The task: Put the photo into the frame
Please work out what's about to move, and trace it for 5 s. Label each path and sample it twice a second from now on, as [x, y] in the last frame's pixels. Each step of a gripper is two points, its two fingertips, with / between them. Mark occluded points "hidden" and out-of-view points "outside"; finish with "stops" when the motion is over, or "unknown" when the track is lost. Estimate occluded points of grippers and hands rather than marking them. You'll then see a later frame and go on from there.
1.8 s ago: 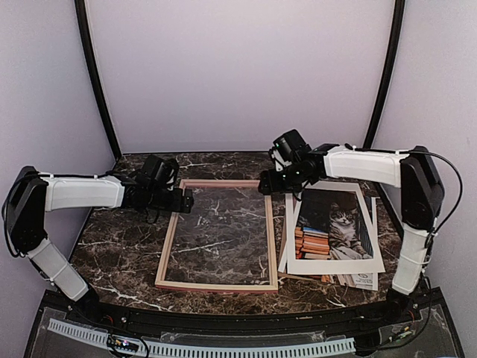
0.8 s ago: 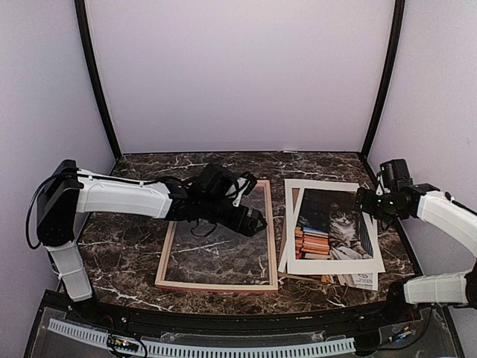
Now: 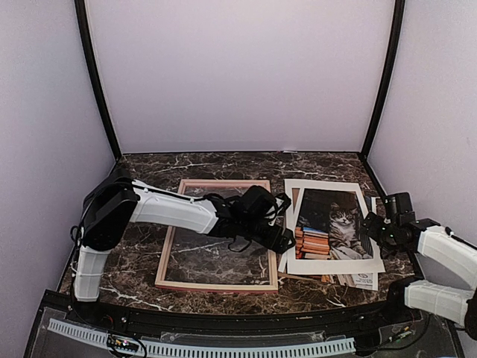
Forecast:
wooden picture frame: [220, 233] [220, 233] [211, 232] [208, 232] [206, 232] stops
white mat border: [329, 227] [329, 227] [321, 225] [318, 225] [317, 225] [317, 224] [317, 221] [317, 216] [316, 215] [314, 213] [318, 215]
cat and books photo: [330, 233] [330, 233] [323, 232] [320, 232] stops
robot's left gripper: [273, 233]/[294, 244] [277, 232]/[299, 242] [268, 229]/[291, 239] [269, 230]/[291, 239] [268, 227]/[292, 236] [266, 227]/[291, 235] [271, 229]/[294, 234] [273, 229]/[293, 234] [273, 229]/[287, 233] [272, 229]/[282, 232] [269, 227]/[277, 231]
robot's right gripper: [363, 225]/[384, 241] [361, 231]/[382, 245] [357, 232]/[371, 243] [355, 234]/[370, 245] [352, 222]/[370, 233] [347, 223]/[365, 232] [344, 224]/[360, 232] [342, 223]/[357, 231] [342, 225]/[354, 231] [342, 221]/[356, 228] [345, 202]/[363, 211]

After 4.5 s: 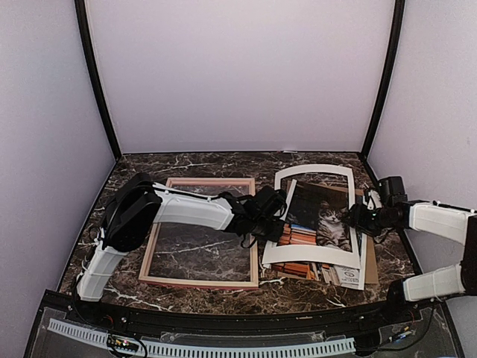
white mat border: [314, 213] [318, 215] [318, 218] [304, 206] [253, 209] [208, 204] [198, 206] [200, 212] [200, 217] [202, 225] [202, 229]
robot's left gripper: [272, 229]/[281, 232] [268, 227]/[276, 230] [270, 217]/[277, 220] [265, 197]/[271, 200] [212, 195]/[218, 197] [150, 199]/[157, 200] [147, 208]/[153, 209] [147, 217]/[153, 218] [149, 221]/[155, 223] [151, 225]/[158, 227] [151, 227]/[159, 230]
robot's right gripper: [343, 219]/[356, 226] [346, 202]/[363, 211] [348, 200]/[367, 210] [352, 182]/[371, 193] [348, 186]/[367, 197] [343, 192]/[362, 203] [341, 193]/[360, 204] [341, 196]/[359, 206] [340, 198]/[359, 208] stops

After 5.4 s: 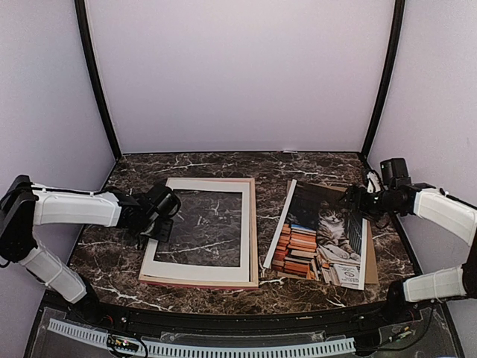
robot's left gripper: [149, 225]/[166, 230] [154, 225]/[172, 227] [154, 229]/[172, 230] [157, 229]/[173, 230] [164, 235]/[177, 235] [151, 232]/[169, 232] [150, 238]/[167, 239] [151, 244]/[167, 244] [151, 245]/[166, 246] [151, 245]/[168, 247] [150, 250]/[164, 252]
robot's right gripper: [336, 202]/[355, 212] [332, 205]/[351, 214] [331, 206]/[350, 215] [329, 207]/[348, 215] [329, 208]/[348, 217] [328, 210]/[347, 218] [328, 210]/[347, 219] [328, 212]/[346, 220] [325, 212]/[345, 220] [307, 217]/[327, 222] [292, 227]/[314, 230]

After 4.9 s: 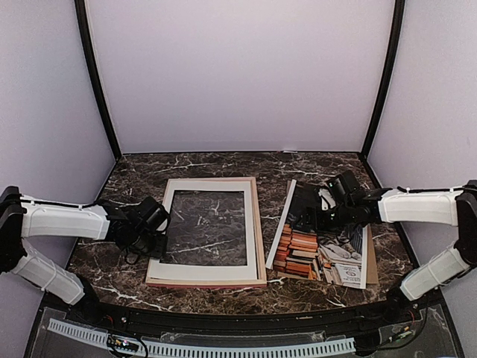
robot's left gripper: [150, 248]/[165, 250] [151, 249]/[160, 251] [153, 246]/[162, 247] [155, 246]/[164, 247] [155, 247]/[168, 248] [152, 245]/[171, 247] [181, 227]/[204, 233] [249, 228]/[272, 242] [257, 213]/[280, 227] [242, 179]/[264, 186] [226, 177]/[246, 182]
robot's right gripper: [293, 227]/[315, 230] [291, 226]/[313, 230] [291, 228]/[312, 232] [290, 229]/[312, 233] [290, 228]/[311, 232] [290, 228]/[312, 231] [325, 212]/[349, 218] [348, 221]/[371, 231] [344, 224]/[367, 235] [342, 224]/[364, 234] [340, 226]/[361, 236]

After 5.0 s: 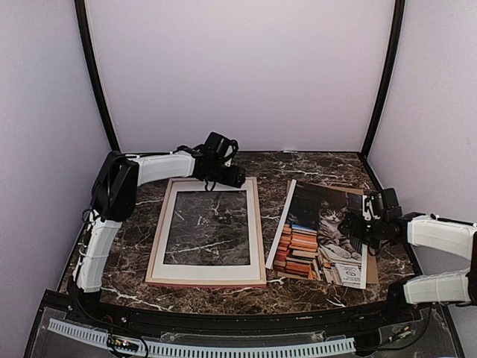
cat and books photo: [320, 233] [320, 233] [320, 233] [320, 233] [320, 233] [320, 233] [320, 233] [320, 233] [319, 233] [322, 227] [321, 223]
robot's left gripper: [224, 177]/[245, 181] [208, 185]/[228, 189] [207, 183]/[228, 186] [210, 172]/[231, 175] [222, 173]/[242, 177] [265, 191]/[285, 198] [270, 212]/[289, 218] [273, 222]/[288, 227] [276, 226]/[289, 228] [282, 227]/[293, 226] [282, 224]/[292, 221]
robot's right gripper: [339, 226]/[361, 237] [338, 227]/[360, 237] [338, 227]/[359, 238] [337, 228]/[359, 238] [336, 228]/[358, 238] [346, 227]/[368, 237] [350, 226]/[372, 237] [348, 231]/[369, 242] [347, 230]/[366, 240] [346, 230]/[364, 240] [343, 229]/[360, 238]

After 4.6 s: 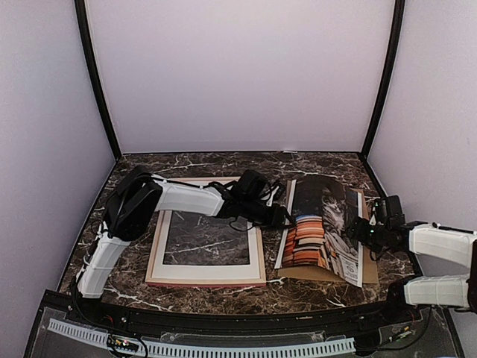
cat and books photo: [323, 226] [320, 222] [321, 218] [322, 215] [322, 213] [320, 212] [317, 213] [315, 218] [313, 222] [311, 223] [308, 224]
robot's left gripper: [283, 226]/[294, 226] [282, 221]/[292, 218] [286, 213]/[295, 207] [287, 206]/[296, 199] [287, 200]/[297, 191] [286, 193]/[296, 182] [284, 193]/[295, 179] [287, 188]/[296, 170] [285, 190]/[294, 179] [285, 200]/[290, 197] [281, 200]/[281, 199]
robot's right gripper: [346, 230]/[363, 240] [343, 229]/[360, 238] [341, 228]/[357, 237] [338, 228]/[354, 237] [335, 228]/[351, 236] [334, 229]/[351, 236] [333, 229]/[350, 236] stops

